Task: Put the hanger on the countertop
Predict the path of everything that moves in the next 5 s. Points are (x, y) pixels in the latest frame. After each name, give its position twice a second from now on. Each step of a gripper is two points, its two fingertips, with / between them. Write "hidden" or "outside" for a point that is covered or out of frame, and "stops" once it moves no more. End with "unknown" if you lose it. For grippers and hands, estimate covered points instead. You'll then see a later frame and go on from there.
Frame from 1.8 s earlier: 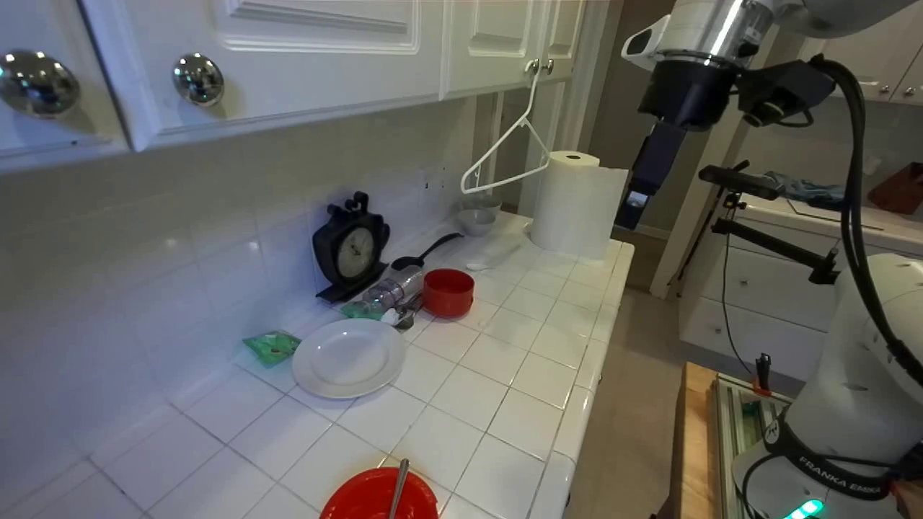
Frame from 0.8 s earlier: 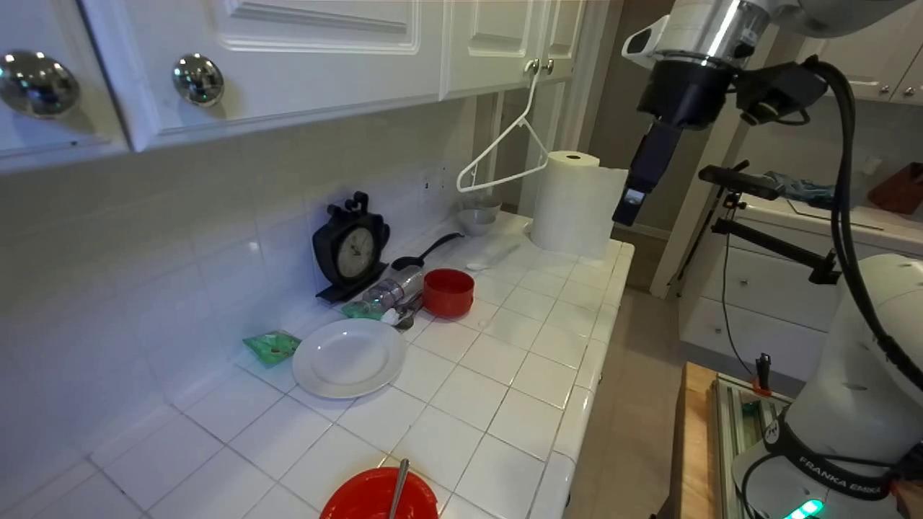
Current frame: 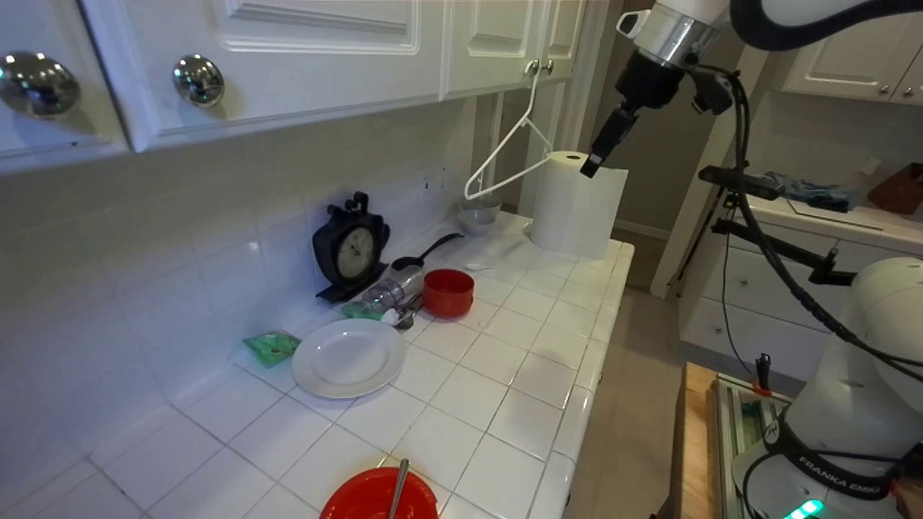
white plastic hanger: (513, 146) (515, 147) (514, 146) (513, 146) (514, 146) (515, 147) (513, 146) (518, 145) (522, 142) (528, 136) (546, 136)
gripper: (599, 158)/(586, 172) (589, 140)/(571, 152) (588, 139)/(569, 151) (578, 123)/(558, 134) (567, 108)/(547, 119) (547, 107)/(527, 114) (540, 104)/(521, 106) (528, 108)/(520, 108) (525, 103)/(522, 103) (530, 93)/(527, 93) (546, 95)/(543, 94)

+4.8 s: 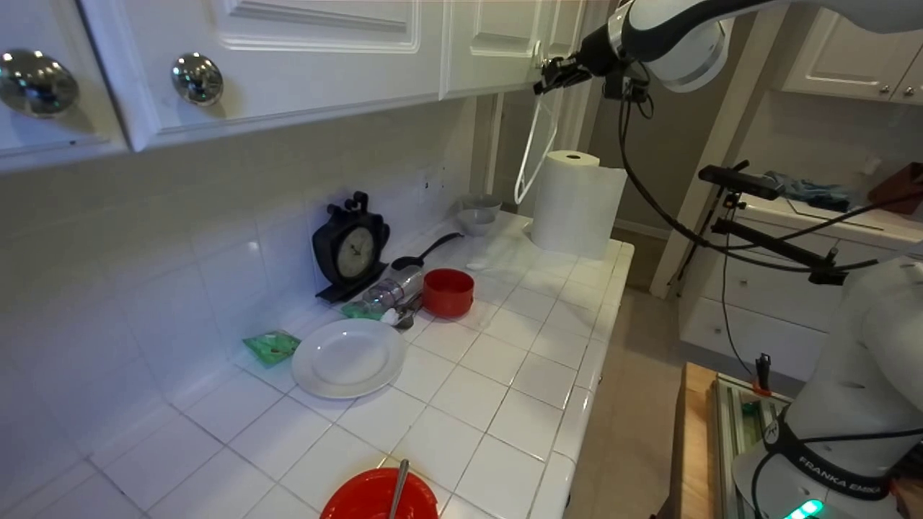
white plastic hanger: (537, 131) (561, 142) (567, 144) (560, 138) (577, 164) (571, 211) (554, 255) (566, 262) (573, 277) (562, 285) (544, 300)
gripper: (539, 91)/(536, 91) (556, 108)/(553, 108) (561, 107)/(558, 107) (555, 93)/(552, 92) (562, 128)/(558, 128) (545, 177)/(542, 178) (525, 221)/(522, 222) (543, 233)/(540, 234) (549, 248)/(546, 249) (538, 256)/(535, 257) (519, 273)/(516, 274)

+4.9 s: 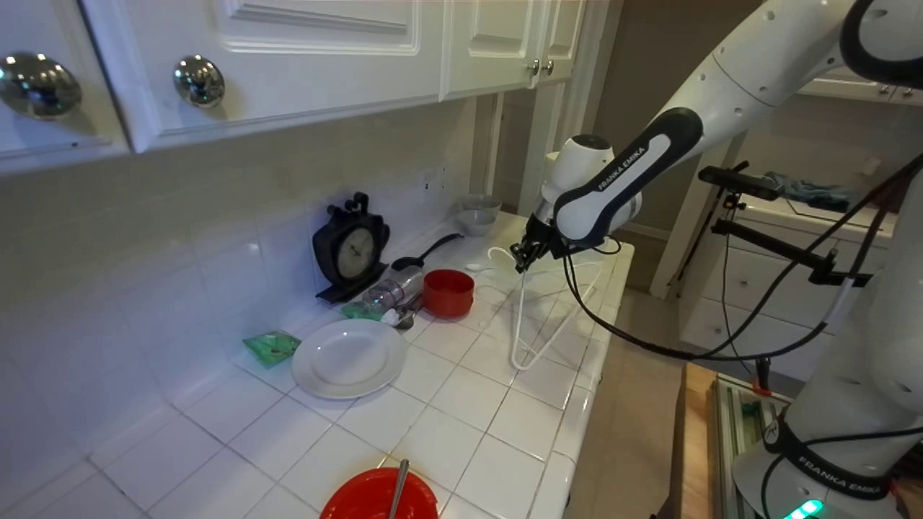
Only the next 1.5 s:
white plastic hanger: (547, 296) (538, 310) stops
gripper: (522, 269)/(519, 270) (513, 282)/(510, 283) (515, 277)/(502, 282) (531, 258)/(505, 267)

